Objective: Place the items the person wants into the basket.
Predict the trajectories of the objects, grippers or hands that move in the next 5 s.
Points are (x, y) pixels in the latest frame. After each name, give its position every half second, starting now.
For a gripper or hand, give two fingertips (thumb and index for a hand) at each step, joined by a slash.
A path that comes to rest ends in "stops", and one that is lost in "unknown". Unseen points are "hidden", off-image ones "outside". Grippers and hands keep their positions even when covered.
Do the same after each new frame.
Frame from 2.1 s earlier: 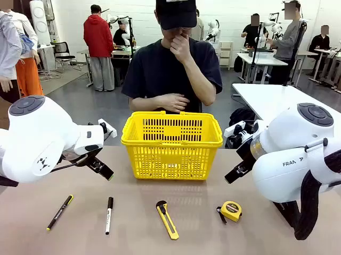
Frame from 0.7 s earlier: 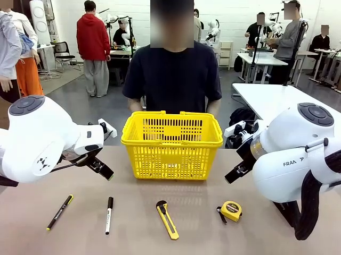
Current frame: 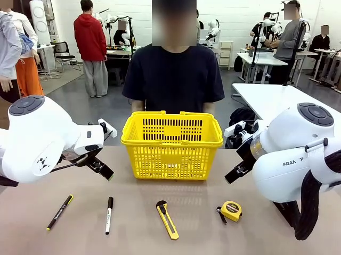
robot's left gripper: (110, 178)/(93, 166) (109, 165)/(93, 152) (91, 98)/(71, 76) (87, 85)/(67, 62) (83, 82)/(62, 61) outside outside outside outside stops
robot's right gripper: (245, 168)/(227, 180) (250, 151)/(231, 164) (300, 82)/(272, 101) (306, 66)/(277, 87) (308, 65)/(280, 83) outside outside outside outside outside outside

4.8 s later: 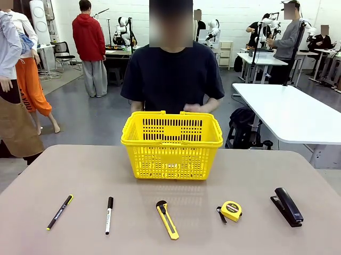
hand on the right: (186, 105)/(184, 109) (187, 87)/(185, 93) (173, 143)/(172, 160) (171, 142)/(172, 160) (172, 142)/(172, 160) (172, 142)/(173, 160) (172, 139)/(173, 157) (173, 137)/(172, 154) (173, 139)/(172, 156) (175, 138)/(175, 156) (179, 129)/(180, 142)
robot's left gripper: outside outside outside outside (25, 81)/(1, 81) (116, 147)/(79, 146) (124, 158)/(88, 159) (125, 161)/(89, 161) (139, 172)/(103, 172) (162, 203)/(128, 208) (176, 213)/(144, 217)

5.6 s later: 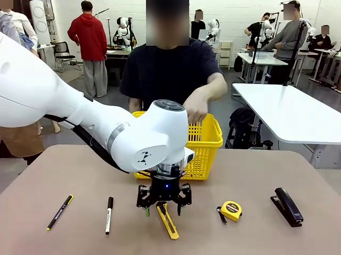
yellow utility knife: (167, 219) (167, 219) (167, 219) (169, 219) (172, 219) (174, 216) (169, 203) (161, 184) (152, 166) (144, 148) (135, 133)
hand on the right: (184, 118)/(186, 126) (253, 100)/(262, 102) outside outside outside outside outside outside outside outside outside
robot's left gripper: (179, 213)/(150, 214) (181, 217)/(153, 217) (184, 219)/(156, 219) (174, 223)/(167, 223) (178, 222)/(169, 222) (176, 224)/(169, 223) (181, 194)/(171, 192) (158, 156)/(147, 155) (156, 156)/(146, 155) (143, 147)/(134, 145) (137, 139)/(130, 136)

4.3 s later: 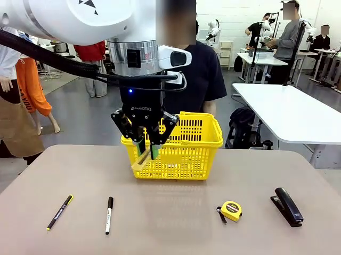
yellow utility knife: (147, 155) (138, 139) (133, 130) (134, 131) (137, 133) (148, 121) (153, 116) (153, 116) (156, 123) (160, 130) (162, 136)
robot's left gripper: (156, 156)/(145, 154) (137, 139)/(130, 136) (137, 139)/(130, 136) (133, 135)/(127, 131) (138, 137)/(131, 134) (149, 124)/(144, 121) (152, 120)/(147, 117) (153, 120)/(148, 117) (155, 124)/(151, 121) (158, 133)/(156, 130) (161, 141)/(159, 137)

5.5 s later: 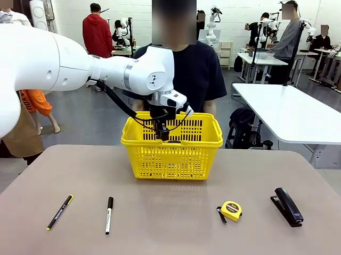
yellow utility knife: (163, 143) (164, 163) (165, 167) stops
robot's left gripper: (163, 149)/(159, 141) (163, 148)/(159, 140) (164, 148)/(158, 137) (168, 130)/(158, 120) (159, 110)/(141, 99) (120, 136)/(103, 120) (110, 138)/(94, 122) (112, 138)/(95, 122) (100, 123)/(94, 105) (5, 94)/(27, 78) outside

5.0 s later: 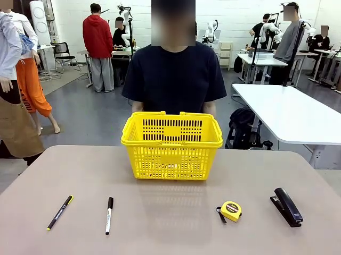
hand on the left: outside outside outside (143, 100)/(144, 106) (124, 133)/(122, 147) (110, 158)/(106, 178) (110, 158)/(106, 178) (111, 156)/(107, 176) (114, 153)/(109, 172) (116, 151)/(110, 169) (117, 151)/(111, 169)
robot's left gripper: outside outside outside outside outside outside outside (64, 129)/(43, 126) (98, 158)/(70, 156) (103, 166)/(74, 165) (103, 164)/(75, 162)

